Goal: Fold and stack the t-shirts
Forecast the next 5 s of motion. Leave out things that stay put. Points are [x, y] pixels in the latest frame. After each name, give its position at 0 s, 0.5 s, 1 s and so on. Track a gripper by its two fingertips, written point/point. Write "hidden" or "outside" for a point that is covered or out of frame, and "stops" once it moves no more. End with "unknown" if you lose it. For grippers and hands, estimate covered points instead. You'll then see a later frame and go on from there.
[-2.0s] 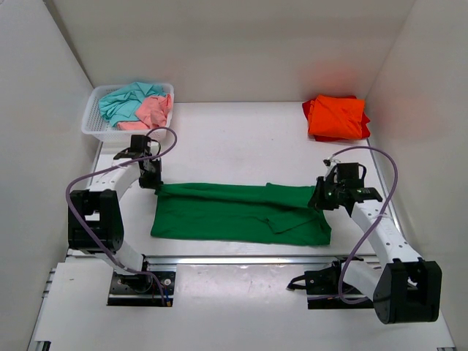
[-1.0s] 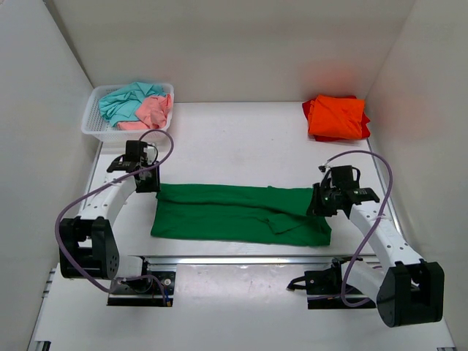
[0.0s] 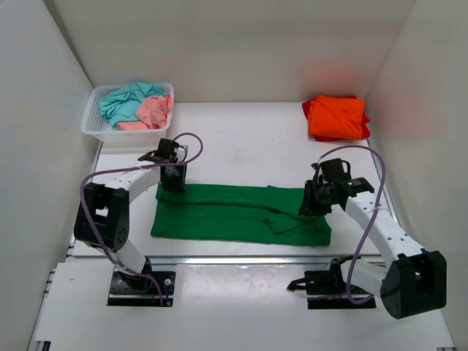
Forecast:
green t-shirt: [241, 214] [241, 214] [241, 214] [231, 187] [235, 173] [241, 161] stops
robot's left gripper: [177, 191]/[184, 191] [175, 204]/[181, 204] [175, 209]/[181, 209] [197, 219]/[200, 220] [211, 160]/[213, 160] [197, 205]/[204, 203] [182, 189]/[191, 185] [187, 190]/[196, 186] [196, 183]/[196, 183] [199, 183]/[199, 183] [200, 184]/[200, 184]
robot's right gripper: [300, 213]/[303, 214] [299, 211]/[302, 212] [295, 218]/[298, 219] [266, 141]/[269, 141] [255, 151]/[263, 149] [247, 196]/[253, 195] [242, 190]/[248, 191] [241, 194]/[247, 196] [242, 198]/[245, 199] [240, 195]/[246, 196] [240, 194]/[245, 195]

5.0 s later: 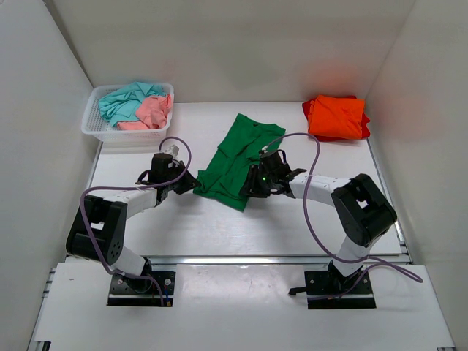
green t-shirt: [241, 161] [241, 161] [241, 162] [240, 166] [236, 181] [233, 189] [233, 192] [239, 193] [243, 194] [245, 186] [239, 178]
robot's left gripper: [200, 184]/[200, 184] [200, 184]/[200, 184] [201, 184]/[201, 184] [193, 190]/[193, 190] [189, 214]/[189, 214] [190, 225]/[193, 224] [191, 229]/[194, 228] [200, 182]/[203, 180] [233, 140]/[236, 139] [232, 135]/[233, 135] [220, 126]/[226, 123]
robot's right gripper: [240, 194]/[245, 195] [241, 194]/[246, 196] [242, 196]/[242, 196] [237, 217]/[237, 217] [242, 253]/[242, 253] [243, 252]/[247, 252] [231, 239]/[235, 238] [248, 238]/[252, 238] [257, 236]/[261, 236] [261, 228]/[265, 228] [251, 209]/[257, 208]

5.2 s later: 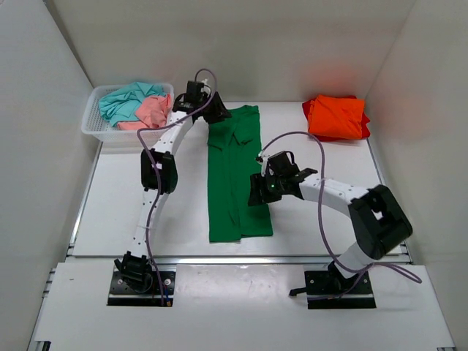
green t-shirt: [237, 175] [237, 175] [237, 179] [237, 183] [239, 185] [239, 170] [238, 162] [238, 162] [238, 167] [236, 185] [235, 190]
robot's left gripper: [224, 121]/[232, 117] [206, 204]/[217, 203] [201, 235]/[211, 231] [214, 237]/[214, 237] [207, 245]/[207, 245] [211, 193]/[211, 193] [203, 168]/[211, 164] [208, 199]/[218, 196] [208, 198]/[215, 195] [210, 226]/[210, 226] [207, 221]/[207, 221]
robot's right gripper: [249, 204]/[258, 202] [271, 228]/[281, 228] [267, 231]/[275, 232] [265, 236]/[265, 236] [269, 252]/[269, 252] [266, 198]/[266, 198] [264, 167]/[271, 168] [266, 199]/[275, 201] [261, 199]/[265, 200] [263, 227]/[263, 227] [264, 222]/[264, 222]

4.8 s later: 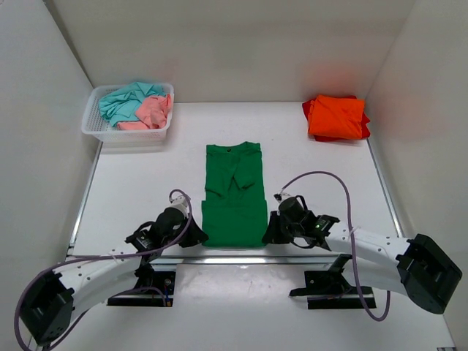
green t-shirt: [235, 197] [235, 175] [235, 166] [234, 165] [233, 164] [229, 166] [254, 153] [307, 124] [334, 111] [338, 111] [339, 111]
robot's left gripper: [206, 235]/[206, 235] [206, 187]/[206, 187] [202, 150]/[206, 147] [200, 138]/[206, 132] [218, 147]/[223, 142] [218, 145]/[223, 141] [200, 145]/[206, 141] [200, 154]/[206, 149] [200, 156]/[206, 152] [199, 157]/[206, 152] [199, 160]/[205, 155]
robot's right gripper: [264, 239]/[264, 239] [266, 186]/[266, 186] [259, 141]/[261, 142] [262, 135]/[274, 137] [248, 155]/[262, 158] [242, 162]/[242, 162] [266, 144]/[267, 144] [317, 113]/[317, 113] [347, 104]/[348, 104] [356, 107]/[357, 107] [357, 103]/[371, 101]

